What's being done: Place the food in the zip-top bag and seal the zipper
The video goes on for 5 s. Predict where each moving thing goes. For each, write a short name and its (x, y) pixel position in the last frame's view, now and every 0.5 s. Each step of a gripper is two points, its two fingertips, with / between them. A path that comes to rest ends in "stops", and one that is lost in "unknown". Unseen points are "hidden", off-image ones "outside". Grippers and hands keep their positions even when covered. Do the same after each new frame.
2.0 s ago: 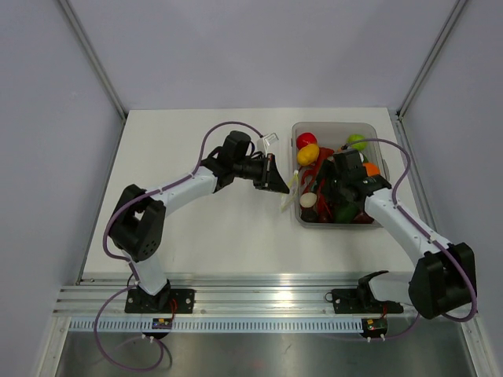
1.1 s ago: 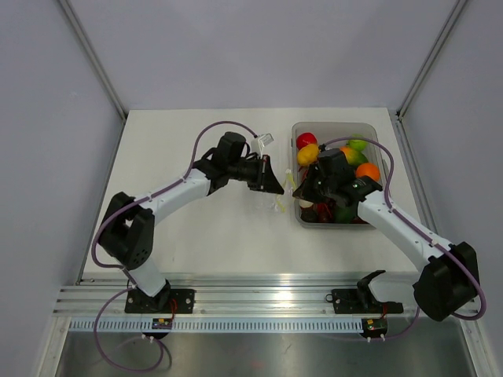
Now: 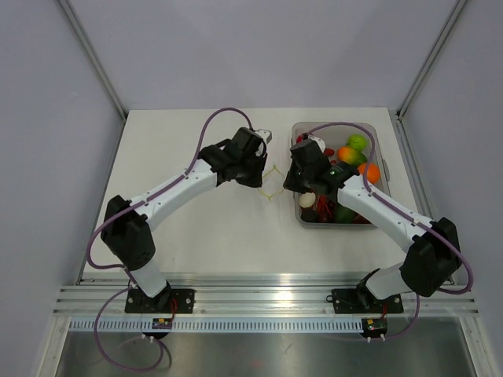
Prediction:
cream-colored egg: (307, 200) (307, 200) (307, 200) (307, 200) (307, 200) (307, 200) (305, 199) (303, 198) (307, 199) (311, 197) (304, 183)
robot's left gripper: (261, 184)/(261, 184) (263, 191)/(263, 191) (270, 189)/(270, 189) (270, 189)/(270, 189) (268, 187)/(268, 187) (266, 189)/(266, 189) (267, 186)/(267, 186) (267, 187)/(267, 187) (267, 187)/(267, 187) (268, 187)/(268, 187) (271, 190)/(271, 190)
robot's right gripper: (286, 184)/(286, 184) (291, 196)/(291, 196) (290, 194)/(290, 194) (285, 191)/(292, 193) (285, 185)/(295, 188) (305, 188)/(322, 197) (299, 192)/(314, 202) (298, 189)/(312, 199) (302, 195)/(316, 205) (306, 196)/(316, 203) (305, 181)/(316, 188)

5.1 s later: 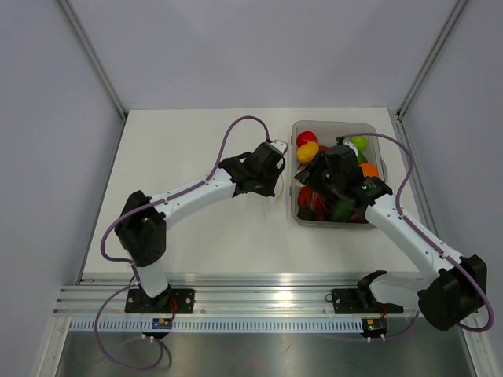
clear zip-top bag with yellow zipper: (270, 190) (271, 191) (271, 194) (271, 197) (274, 197) (277, 193) (284, 184) (283, 180) (284, 183) (287, 189) (286, 189)
cream-colored egg: (303, 179) (288, 182) (287, 186) (291, 187) (295, 189) (298, 192) (296, 195) stops
robot's left gripper: (271, 190)/(271, 190) (273, 190)/(273, 190) (279, 194)/(279, 194) (285, 192)/(285, 192) (292, 190)/(292, 190) (293, 185)/(293, 185) (297, 180)/(297, 180) (296, 177)/(296, 177) (294, 181)/(294, 181) stops
robot's right gripper: (298, 177)/(308, 183) (280, 182)/(290, 187) (282, 186)/(293, 191) (286, 185)/(297, 190) (294, 187)/(304, 192) (294, 192)/(305, 197) (289, 197)/(299, 201) (284, 191)/(302, 197) (284, 190)/(303, 196) (298, 186)/(310, 191) (302, 189)/(312, 194)

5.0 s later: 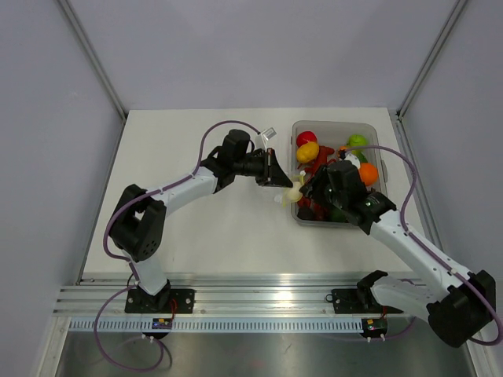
clear zip-top bag with yellow zipper: (287, 189) (280, 189) (280, 191) (277, 195) (273, 201) (273, 206) stops
cream-colored egg: (294, 192) (285, 188) (281, 187) (275, 194) (269, 204) (268, 211) stops
robot's left gripper: (292, 184)/(292, 184) (292, 185)/(292, 185) (289, 187)/(289, 187) (261, 170)/(270, 176) (252, 185)/(258, 197) (258, 187)/(260, 199) (262, 182)/(264, 193) (254, 176)/(256, 187) (262, 183)/(262, 193) (264, 187)/(264, 191) (263, 188)/(263, 193)
robot's right gripper: (302, 189)/(312, 194) (289, 189)/(300, 193) (294, 193)/(294, 193) (286, 195)/(286, 195) (275, 196)/(275, 196) (274, 202)/(274, 202) stops

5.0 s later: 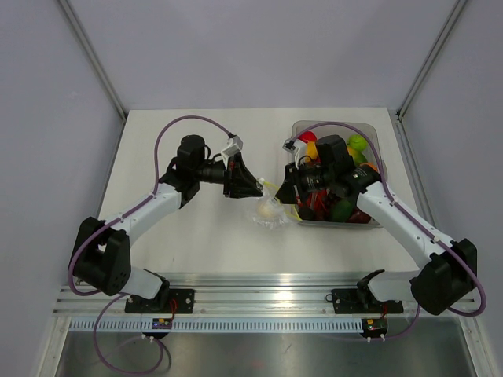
clear zip-top bag with yellow zipper: (271, 206) (271, 206) (272, 205) (270, 203) (267, 207) (267, 206) (264, 206) (260, 204) (261, 204) (253, 199) (265, 197)
cream-colored egg: (266, 210) (266, 210) (266, 209) (264, 206) (262, 210) (262, 208) (259, 208) (254, 207) (259, 208) (249, 203) (260, 196)
robot's left gripper: (263, 188)/(263, 193) (264, 186)/(264, 190) (263, 190)/(263, 190) (260, 189)/(260, 189) (259, 191)/(259, 191) (258, 190)/(258, 190) (256, 190)/(256, 190) (246, 180)/(246, 180) (237, 169)/(237, 169) (232, 160)/(232, 160) (196, 145)/(206, 146)
robot's right gripper: (273, 201)/(273, 201) (273, 201)/(273, 201) (272, 202)/(277, 199) (268, 187)/(275, 178) (261, 187)/(268, 179) (255, 187)/(257, 184) (256, 187)/(256, 186) (268, 198)/(269, 197) (282, 214)/(283, 214) (262, 205)/(269, 201) (260, 185)/(286, 179)

